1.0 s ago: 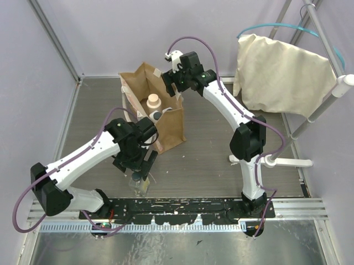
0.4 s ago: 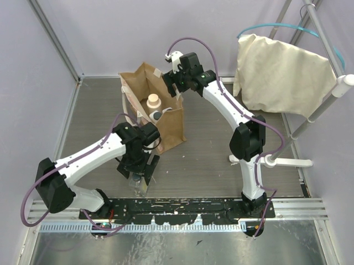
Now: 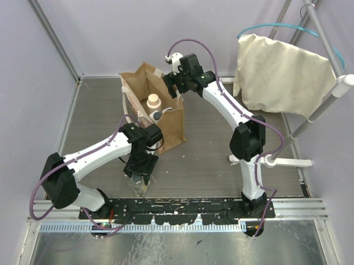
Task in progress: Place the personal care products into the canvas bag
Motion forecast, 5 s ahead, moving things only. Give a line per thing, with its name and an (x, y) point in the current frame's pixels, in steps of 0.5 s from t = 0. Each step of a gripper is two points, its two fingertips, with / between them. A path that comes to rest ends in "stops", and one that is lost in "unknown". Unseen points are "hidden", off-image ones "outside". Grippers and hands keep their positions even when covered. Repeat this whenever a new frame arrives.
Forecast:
clear bottle with dark cap: (139, 184) (141, 180) (151, 136) (145, 106) (127, 80) (135, 83) (132, 87) (141, 97) (144, 95) stops
robot's left gripper: (134, 180)/(147, 183) (136, 175)/(146, 178) (145, 131)/(156, 136) (138, 101)/(149, 104) (119, 74)/(131, 77) (132, 79)/(142, 81) (125, 83)/(135, 85) (134, 93)/(142, 95) (132, 86)/(147, 90) (133, 82)/(150, 86) (111, 52)/(132, 53)
robot's right gripper: (169, 93)/(184, 84) (170, 95)/(185, 86) (170, 94)/(184, 85) (170, 95)/(185, 85) (171, 96)/(185, 87) (172, 96)/(187, 86) (172, 95)/(187, 87) (177, 94)/(192, 86) (178, 95)/(192, 87) (175, 95)/(190, 88) (167, 83)/(181, 74)

